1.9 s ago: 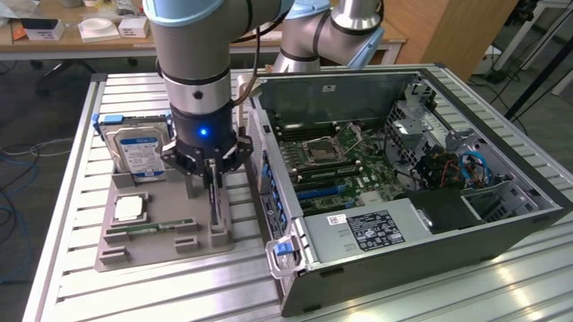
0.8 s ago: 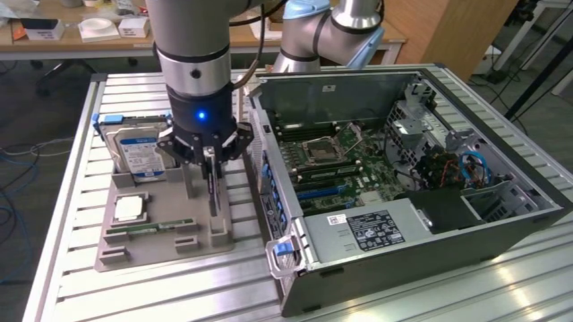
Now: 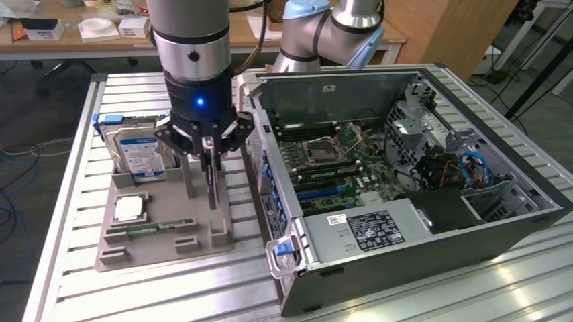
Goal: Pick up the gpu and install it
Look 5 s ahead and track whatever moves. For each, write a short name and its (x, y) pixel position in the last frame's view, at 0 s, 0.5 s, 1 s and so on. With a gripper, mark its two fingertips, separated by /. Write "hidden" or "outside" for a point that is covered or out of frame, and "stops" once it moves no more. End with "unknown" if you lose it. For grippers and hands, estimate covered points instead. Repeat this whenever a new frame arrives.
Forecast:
green graphics card: (211, 175) (211, 170) (210, 166) (210, 163) (209, 159) (209, 156) stops
gripper: (217, 167)/(206, 168) (217, 162)/(206, 163) (216, 158)/(205, 159) (216, 155)/(205, 156) (216, 152)/(204, 153) (215, 150)/(204, 151) stops

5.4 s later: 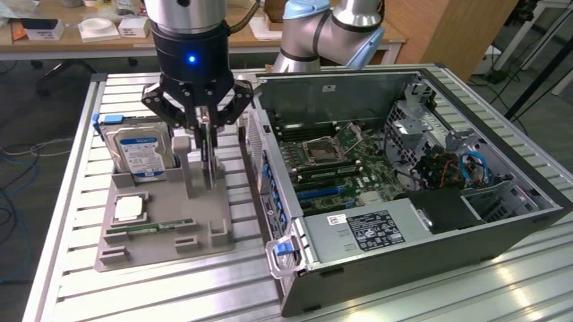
green graphics card: (207, 150) (206, 143) (205, 134) (204, 126) (203, 118) (202, 110) (201, 102) (201, 97) (201, 97) (209, 96) (224, 95)
gripper: (213, 145)/(201, 146) (212, 137)/(200, 138) (211, 130)/(199, 131) (210, 121)/(198, 122) (210, 111)/(197, 111) (208, 95)/(194, 96) (208, 93)/(194, 93) (208, 92)/(194, 93) (208, 92)/(194, 93) (213, 92)/(199, 92) (229, 91)/(216, 91)

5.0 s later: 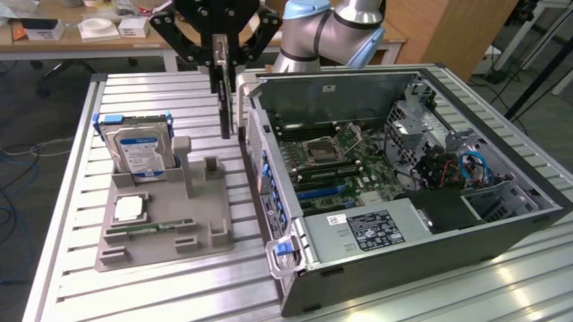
green graphics card: (224, 95) (240, 94) (256, 94) (273, 93) (286, 93) (298, 92) (312, 91) (327, 90) (342, 90) (353, 90) (363, 89)
gripper: (229, 91)/(216, 91) (243, 90)/(230, 91) (260, 89)/(247, 90) (275, 88)/(262, 89) (286, 88)/(274, 88) (298, 87)/(286, 88) (312, 86)/(300, 87) (326, 85)/(315, 86) (341, 85)/(330, 85) (352, 84)/(341, 84) (361, 83)/(350, 84)

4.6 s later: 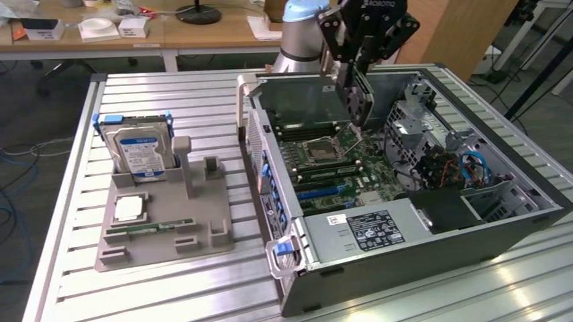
green graphics card: (355, 89) (365, 89) (372, 89) (376, 89) (376, 89) (376, 89) (376, 89) (376, 89) (374, 88) stops
gripper: (354, 84)/(343, 84) (363, 83)/(352, 84) (370, 83)/(360, 83) (376, 82)/(366, 83) stops

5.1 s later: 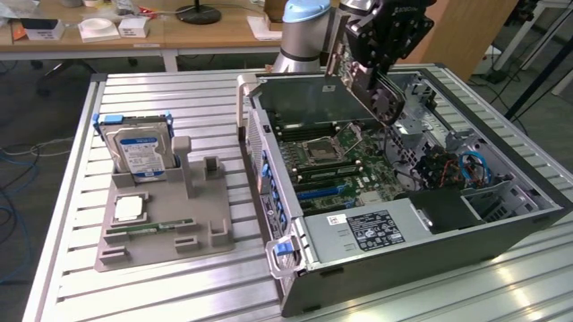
green graphics card: (370, 87) (368, 86) (365, 86) (363, 86) (361, 86) (360, 87) (358, 88) (356, 89) (355, 90) stops
gripper: (373, 84)/(364, 86) (372, 85)/(364, 88) (370, 86)/(363, 89) (369, 87)/(363, 90) (368, 88)/(362, 92) (367, 88)/(362, 93) (366, 89)/(362, 94) (365, 90)/(362, 95) stops

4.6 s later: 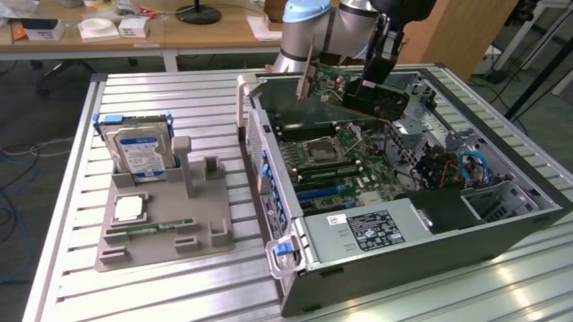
green graphics card: (354, 91) (353, 92) (353, 94) (352, 95) (352, 96) (351, 98) (351, 100) (351, 102) (352, 104) stops
gripper: (362, 92)/(362, 98) (361, 92)/(362, 99) (360, 93)/(362, 100) (360, 94)/(362, 101) (359, 95)/(362, 102) (358, 96)/(362, 103) (357, 97)/(362, 104) stops

